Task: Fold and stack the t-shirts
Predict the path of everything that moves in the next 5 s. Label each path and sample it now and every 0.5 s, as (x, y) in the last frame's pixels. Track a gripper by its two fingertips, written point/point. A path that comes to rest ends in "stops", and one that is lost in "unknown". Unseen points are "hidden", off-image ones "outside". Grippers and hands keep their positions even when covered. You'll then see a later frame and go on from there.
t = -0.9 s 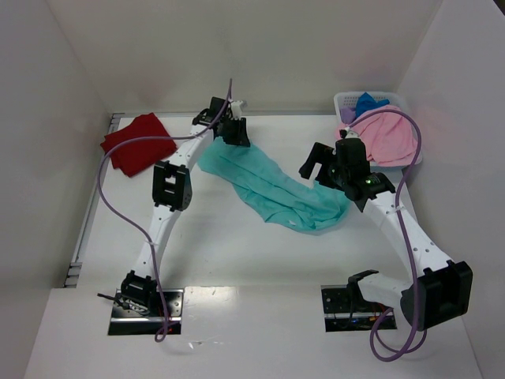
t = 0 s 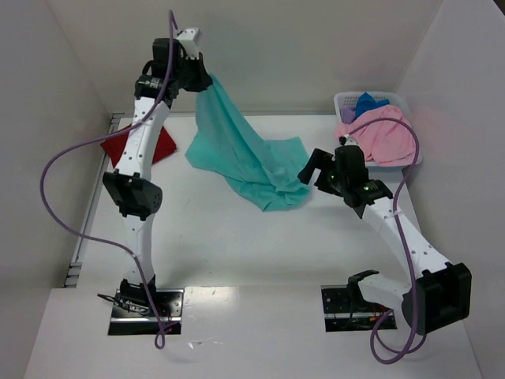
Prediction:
teal t-shirt: (244, 156) (234, 154) (226, 152) (225, 152) (225, 152) (224, 152) (224, 152) (224, 152) (224, 152) (223, 124) (221, 96)
robot's left gripper: (212, 81)/(212, 81) (201, 86)/(201, 86) (198, 108)/(198, 108) (193, 111)/(193, 111) (188, 113)/(188, 113) (186, 113)/(186, 113) (185, 115)/(185, 115) (185, 116)/(185, 116) (185, 117)/(185, 117) (171, 112)/(171, 112) (129, 56)/(129, 56)
robot's right gripper: (300, 175)/(323, 183) (292, 169)/(313, 178) (281, 147)/(302, 155) (272, 135)/(292, 139) (265, 130)/(286, 132) (261, 127)/(279, 129) (261, 130)/(275, 131) (262, 130)/(269, 131) (263, 132)/(265, 132) (269, 114)/(269, 114) (301, 33)/(301, 33)

